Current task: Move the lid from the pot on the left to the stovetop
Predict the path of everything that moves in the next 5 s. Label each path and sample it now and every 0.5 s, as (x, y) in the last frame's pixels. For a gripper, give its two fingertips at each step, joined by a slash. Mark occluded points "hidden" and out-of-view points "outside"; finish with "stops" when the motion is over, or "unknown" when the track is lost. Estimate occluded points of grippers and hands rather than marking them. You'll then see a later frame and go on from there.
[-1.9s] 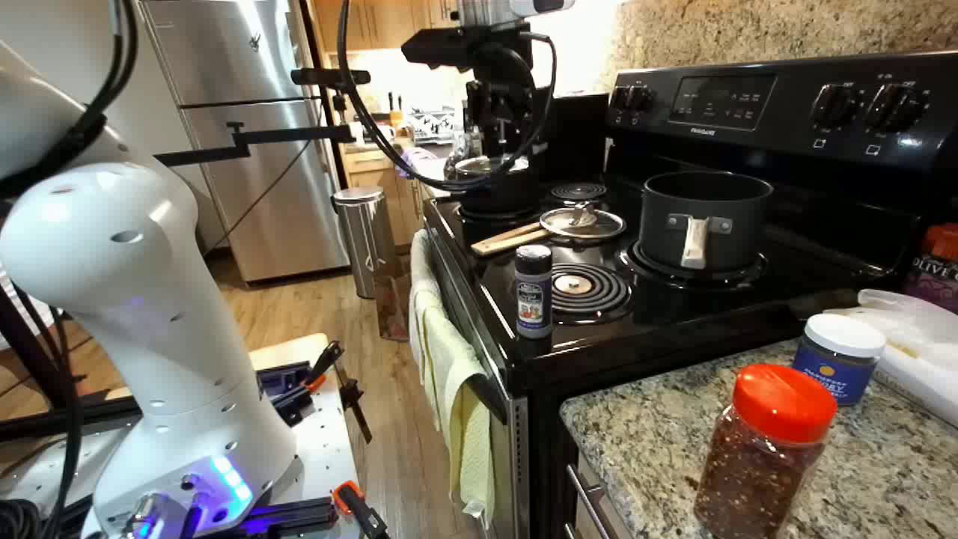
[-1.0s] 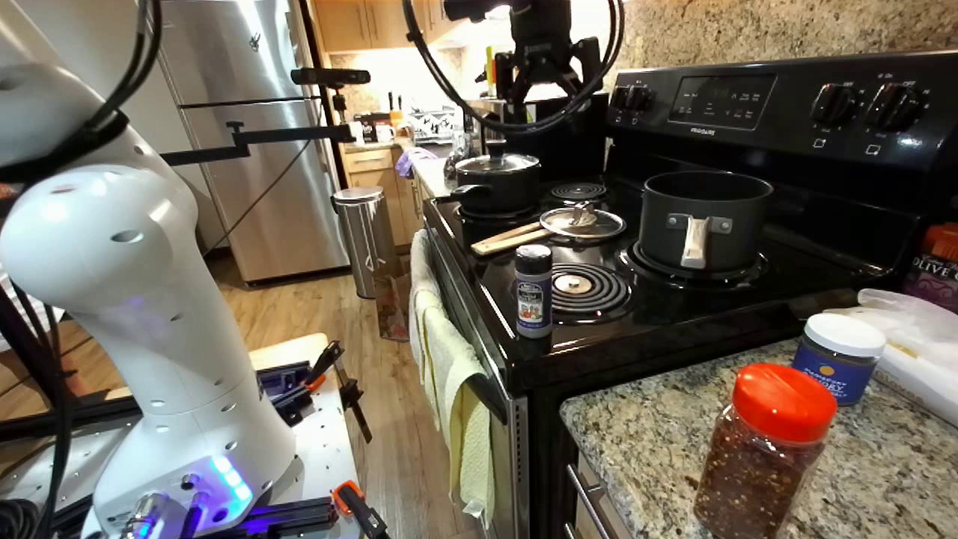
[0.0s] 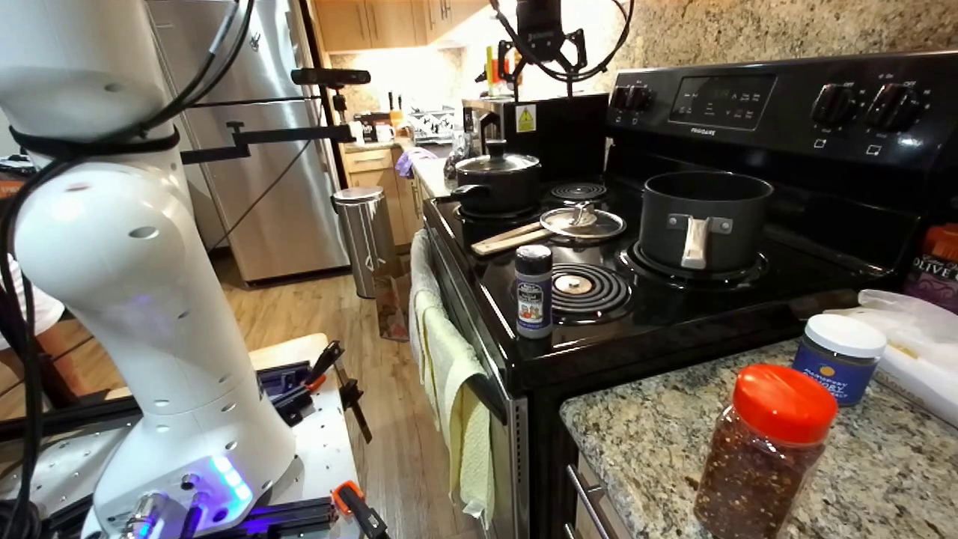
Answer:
gripper: (568, 99)/(519, 105) (567, 99)/(519, 105) (539, 113)/(496, 118) (515, 126)/(478, 129) (512, 136)/(479, 140) (514, 141)/(483, 143) (508, 145)/(488, 146) (508, 145)/(489, 146) (511, 141)/(491, 142) (510, 131)/(489, 131) (507, 119)/(485, 117)

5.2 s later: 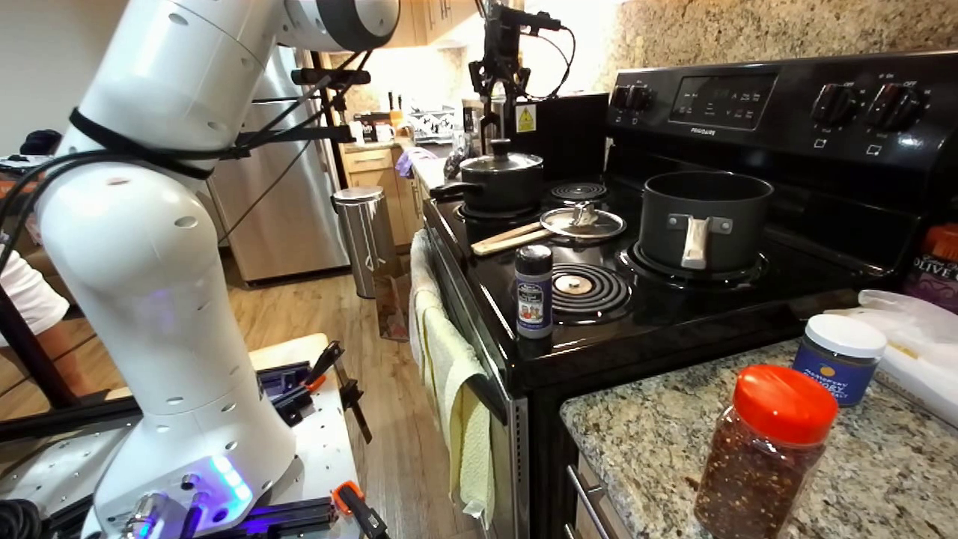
gripper: (508, 117)/(488, 116) (523, 113)/(489, 111) (525, 111)/(489, 110) (518, 123)/(484, 124) (517, 137)/(485, 139) (517, 142)/(486, 144) (512, 149)/(489, 150) (509, 150)/(490, 151) (506, 149)/(487, 150) (498, 141)/(478, 141) (500, 142)/(481, 142)

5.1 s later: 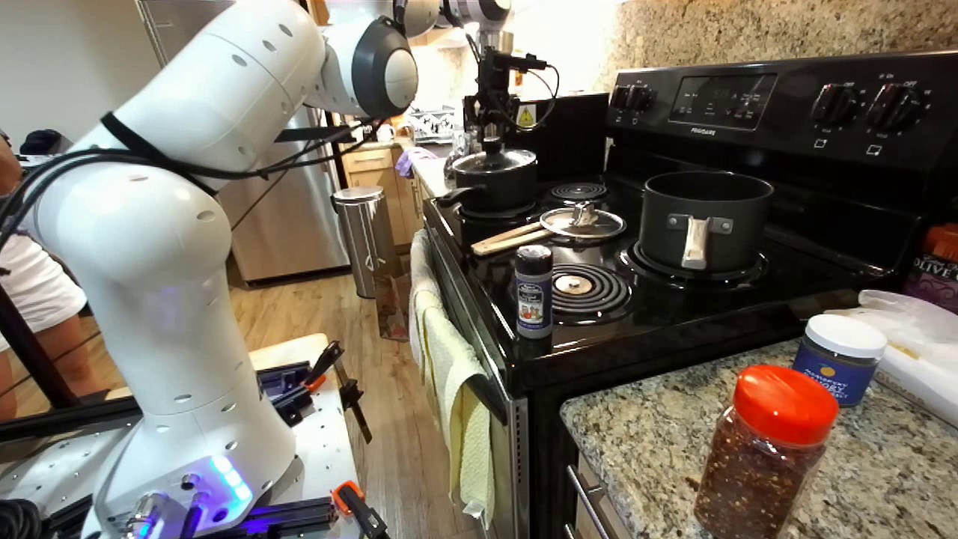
glass lid with black knob: (494, 159) (497, 162) (497, 162) (497, 161) (496, 161) (493, 162) (489, 160) (493, 153) (507, 139) (534, 120) (560, 101)
gripper: (501, 143)/(482, 143) (509, 146)/(485, 146) (515, 145)/(486, 146) (508, 147)/(488, 148) (508, 146)/(488, 147) (504, 147)/(484, 147) (499, 144)/(479, 143) (503, 140)/(483, 140) (510, 123)/(489, 125) (521, 101)/(500, 105) (561, 66)/(536, 72)

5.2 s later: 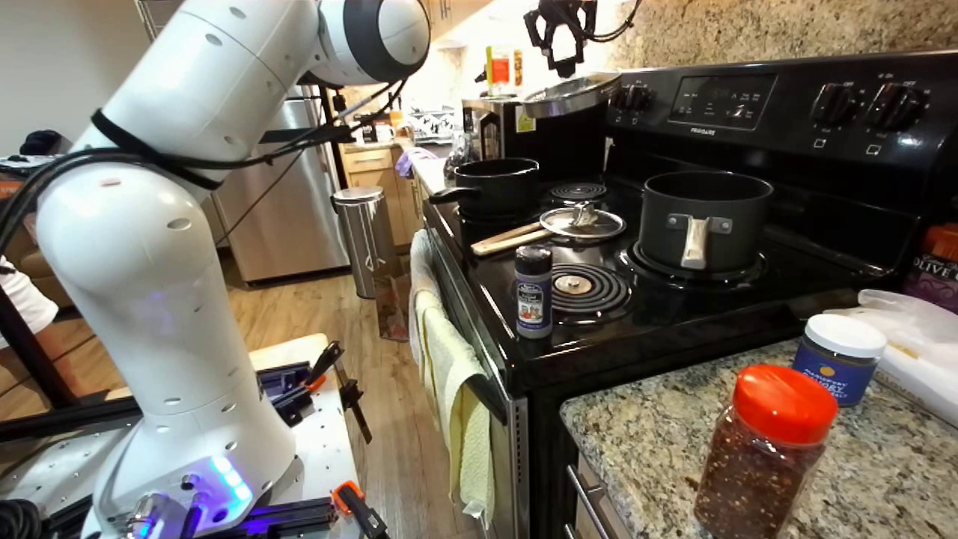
glass lid with black knob: (570, 93) (582, 96) (593, 99) (598, 99) (605, 94) (605, 93) (617, 99) (642, 89) (668, 79) (643, 112) (608, 145)
gripper: (581, 64)/(555, 70) (602, 69)/(575, 75) (601, 76)/(574, 81) (610, 72)/(583, 78) (615, 67)/(586, 74) (615, 66)/(586, 73) (629, 73)/(600, 77) (675, 54)/(642, 60) (680, 51)/(646, 57) (661, 84)/(629, 86) (620, 127)/(593, 125)

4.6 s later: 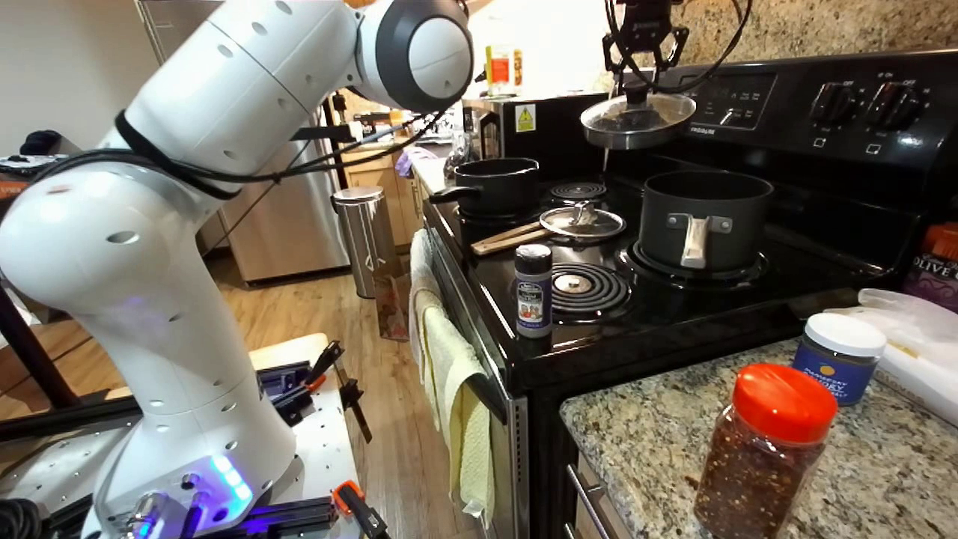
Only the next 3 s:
glass lid with black knob: (638, 118) (603, 151) (600, 174) (596, 187) (591, 201) stops
gripper: (651, 96)/(620, 97) (616, 132)/(589, 130) (614, 157)/(588, 154) (612, 170)/(586, 166) (603, 188)/(578, 182) (605, 189)/(580, 184) (614, 185)/(575, 176)

